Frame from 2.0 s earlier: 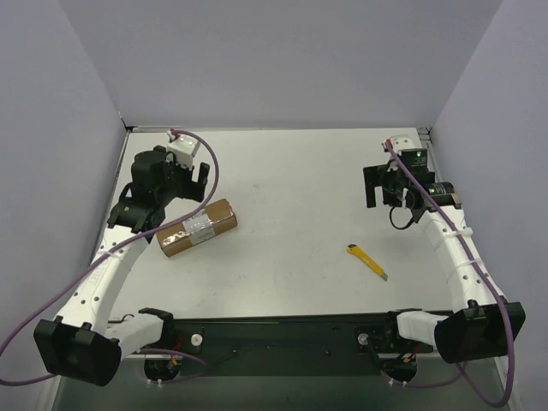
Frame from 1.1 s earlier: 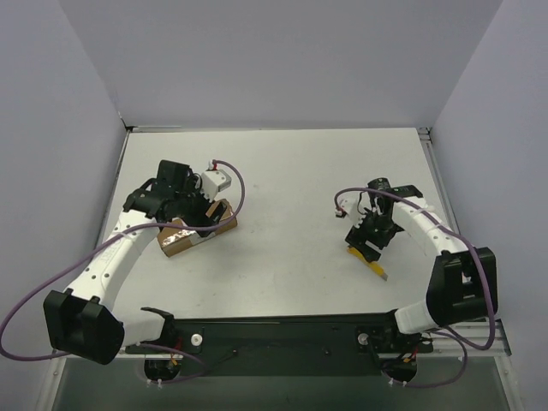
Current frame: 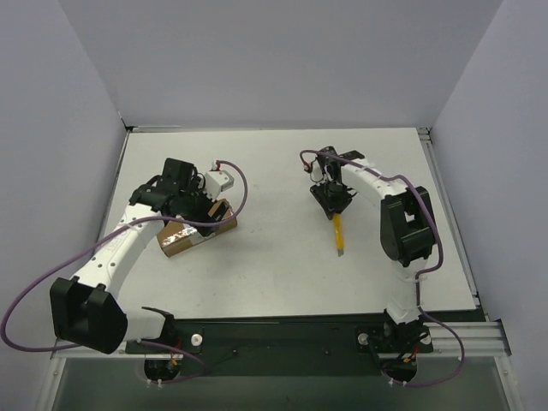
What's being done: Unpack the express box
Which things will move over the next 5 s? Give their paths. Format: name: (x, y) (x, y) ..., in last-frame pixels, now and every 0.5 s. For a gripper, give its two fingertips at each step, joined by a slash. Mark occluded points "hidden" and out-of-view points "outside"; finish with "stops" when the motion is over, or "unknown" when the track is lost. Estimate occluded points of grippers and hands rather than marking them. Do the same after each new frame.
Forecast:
yellow utility knife: (337, 232) (331, 264) (331, 266) (331, 266) (329, 262) (306, 222) (296, 233) (291, 232) (290, 226) (294, 191) (289, 189)
robot's left gripper: (202, 212)/(218, 229) (208, 207)/(223, 224) (211, 208)/(226, 225) (214, 210)/(228, 227) (220, 212)/(234, 231) (248, 221)/(252, 249) (266, 212)/(266, 236) (282, 216)/(278, 233) (280, 219)/(279, 221) (279, 192)/(279, 194) (281, 197)/(281, 199)
robot's right gripper: (330, 218)/(338, 214) (329, 242)/(349, 239) (350, 267)/(345, 247) (342, 265)/(336, 249) (342, 262)/(339, 256) (314, 230)/(315, 223) (304, 242)/(305, 236) (298, 238)/(299, 232) (297, 235)/(299, 229) (326, 187)/(334, 171) (305, 203)/(311, 185)

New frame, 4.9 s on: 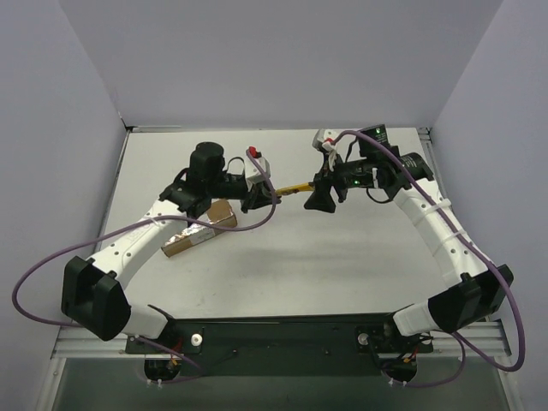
yellow utility knife: (289, 190) (288, 184) (292, 188) (301, 206) (294, 198) (294, 197) (296, 193) (303, 187) (309, 183) (314, 181) (314, 177)
robot's left gripper: (281, 197)/(281, 199) (284, 193)/(284, 195) (275, 189)/(276, 206) (274, 197)/(275, 213) (277, 198)/(278, 211) (280, 206)/(280, 207) (283, 201)/(283, 201) (294, 197)/(294, 197) (301, 196)/(301, 196) (310, 193)/(310, 193) (309, 190)/(309, 190)
robot's right gripper: (305, 205)/(311, 186) (296, 188)/(299, 182) (303, 194)/(304, 190) (307, 209)/(307, 204) (298, 205)/(298, 200) (297, 203)/(298, 198) (319, 172)/(329, 159) (310, 198)/(314, 177) (312, 199)/(315, 181) (310, 193)/(312, 180) (308, 188)/(310, 177)

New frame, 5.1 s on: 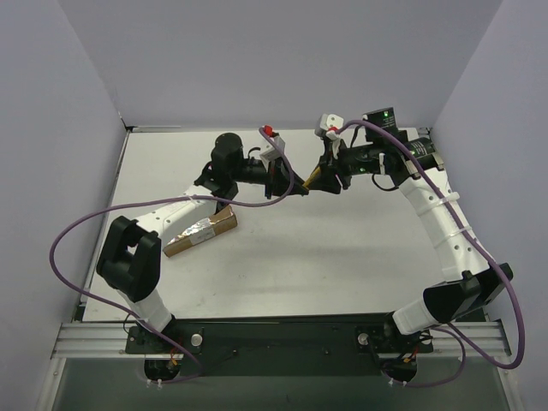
brown cardboard box: (198, 228) (198, 228) (198, 229) (198, 231) (202, 236) (203, 236) (203, 236) (203, 236) (204, 237) (208, 239) (208, 239)
yellow utility knife: (314, 176) (314, 174) (331, 167) (336, 174) (338, 180) (337, 184) (337, 183) (337, 186) stops
robot's left gripper: (309, 189)/(309, 189) (308, 187)/(308, 188) (201, 156)/(203, 157) (166, 211)/(166, 211) (182, 241)/(182, 241) (174, 236)/(174, 236) (178, 232)/(180, 233) (184, 239)/(186, 240) (189, 243)/(191, 245) (196, 253)/(197, 254) (188, 230)/(190, 231)
robot's right gripper: (308, 187)/(310, 177) (309, 180)/(311, 175) (329, 171)/(334, 168) (331, 179)/(336, 177) (332, 181)/(338, 179) (332, 186)/(337, 184) (332, 184)/(338, 182) (332, 188)/(338, 185) stops

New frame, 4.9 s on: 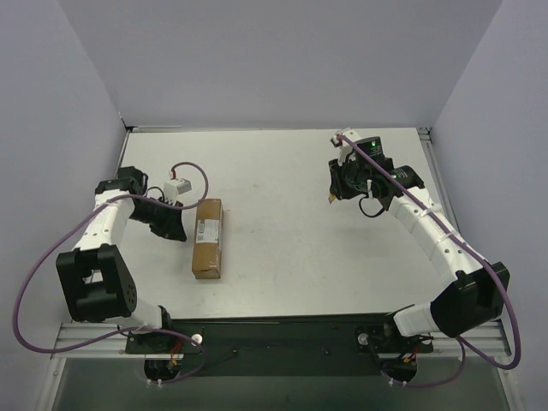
brown cardboard box: (208, 239) (209, 239) (209, 238) (210, 238) (211, 238) (214, 239) (215, 240) (215, 240) (226, 240) stops
yellow utility knife: (337, 188) (337, 189) (337, 190) (337, 191) (337, 193) (337, 193) (337, 193) (337, 193) (336, 193) (334, 191) (322, 182)
robot's left gripper: (185, 238)/(187, 239) (197, 229)/(199, 229) (192, 229)/(193, 229) (184, 234)/(185, 234) (192, 225)/(197, 226) (200, 229)/(205, 230) (212, 240)/(219, 241) (181, 247)/(181, 247) (220, 257)/(220, 257) (201, 211)/(207, 217) (208, 200)/(218, 205)
robot's right gripper: (331, 190)/(337, 188) (331, 190)/(337, 188) (331, 191)/(337, 188) (332, 193)/(337, 191) (332, 196)/(337, 194) (332, 197)/(337, 194) (331, 197)/(337, 194) (332, 196)/(337, 194) (332, 196)/(337, 193) (330, 195)/(335, 192) (320, 183)/(325, 180)

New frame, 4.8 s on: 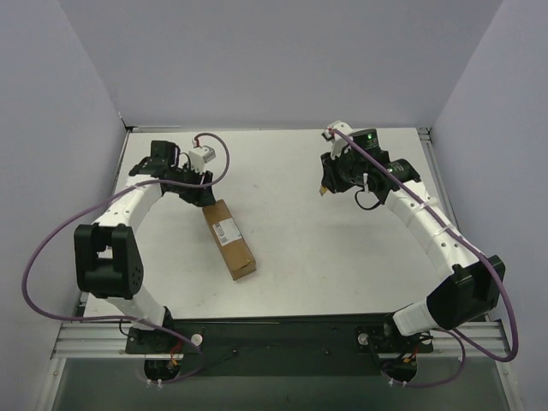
brown cardboard box: (230, 240) (231, 240) (242, 247) (253, 255) (259, 260) stops
yellow utility knife: (329, 181) (312, 183) (274, 181) (254, 200) (254, 213) (255, 220) stops
robot's left gripper: (206, 197)/(215, 202) (211, 203)/(220, 207) (215, 219)/(222, 218) (221, 230)/(227, 229) (231, 233)/(237, 233) stops
robot's right gripper: (323, 183)/(328, 180) (317, 185)/(322, 182) (272, 183)/(276, 178) (246, 203)/(250, 199) (247, 223)/(251, 219) stops

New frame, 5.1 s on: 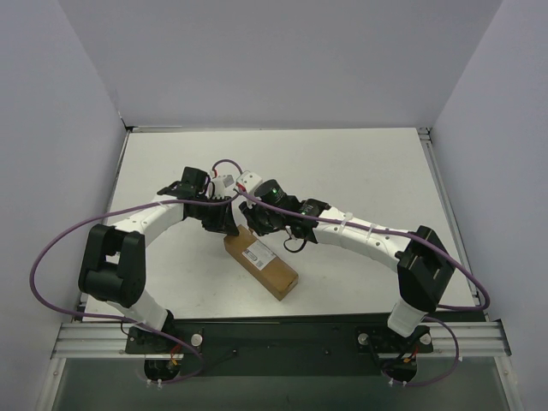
yellow utility knife: (256, 223) (256, 223) (258, 226) (262, 231) (267, 231) (270, 228) (274, 227) (283, 231) (284, 233) (283, 240) (283, 238)
robot's left gripper: (233, 234)/(238, 234) (233, 234)/(238, 234) (232, 234)/(237, 234) (232, 233)/(236, 233) (221, 230)/(223, 230) (249, 241)/(249, 241) stops
robot's right gripper: (249, 224)/(253, 220) (249, 225)/(253, 220) (252, 228)/(256, 224) (257, 235)/(261, 230) (264, 238)/(267, 233) (266, 235)/(269, 230) (269, 233)/(272, 228) (279, 237)/(282, 232) (280, 238)/(283, 234) (280, 244)/(283, 239) (279, 244)/(283, 239)

